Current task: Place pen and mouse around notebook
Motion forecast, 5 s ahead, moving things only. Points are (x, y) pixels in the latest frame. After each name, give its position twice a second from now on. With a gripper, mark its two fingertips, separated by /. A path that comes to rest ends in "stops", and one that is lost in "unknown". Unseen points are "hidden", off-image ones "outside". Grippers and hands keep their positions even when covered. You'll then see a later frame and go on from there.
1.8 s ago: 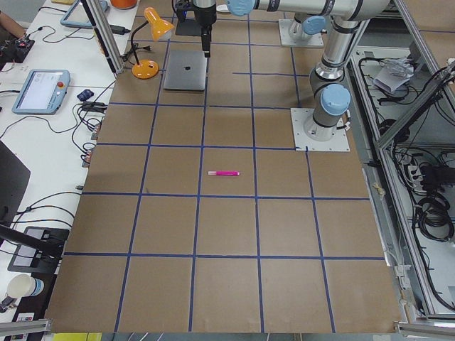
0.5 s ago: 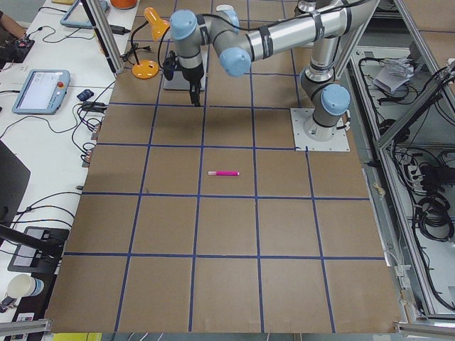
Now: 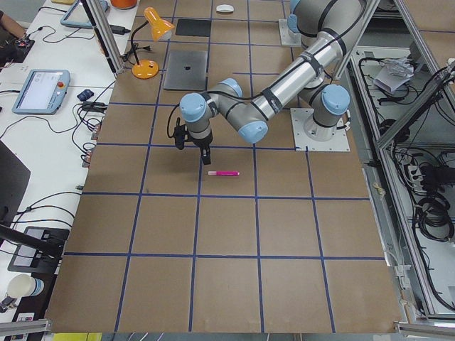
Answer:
pink pen: (224, 173) (224, 173) (224, 168) (224, 162) (224, 152) (225, 119) (225, 96) (223, 81) (223, 72) (225, 70) (227, 71)
white computer mouse: (225, 9) (225, 9) (225, 9) (225, 9) (225, 8) (225, 7) (217, 9) (201, 15) (194, 21) (193, 25) (193, 26)
robot's left gripper: (210, 165)/(208, 147) (217, 184)/(217, 166) (220, 181)/(220, 170) (221, 176)/(221, 172) (221, 156)/(221, 153) (223, 124)/(221, 121) (226, 96)/(224, 94) (225, 80)/(222, 79) (224, 74)/(221, 73) (229, 70)/(226, 70) (231, 72)/(228, 72)
robot's right gripper: outside outside (223, 7)/outside (223, 12)/(224, 5) (224, 15)/(225, 8) (227, 14)/(227, 9) (221, 9)/(221, 4) (201, 19)/(202, 13) (194, 30)/(196, 25) (193, 29)/(195, 21) (193, 13)/(195, 4)

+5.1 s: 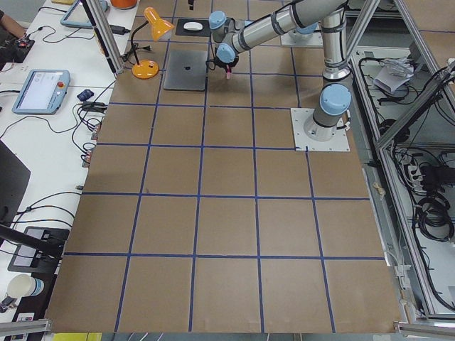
robot's left gripper: (231, 72)/(228, 73) (232, 74)/(223, 74) (231, 67)/(216, 65) (229, 70)/(214, 64) (227, 79)/(216, 69) (224, 79)/(218, 65) (219, 63)/(217, 49) (215, 58)/(215, 44) stops
robot's right gripper: (193, 10)/(195, 1) outside outside outside outside outside outside outside stops

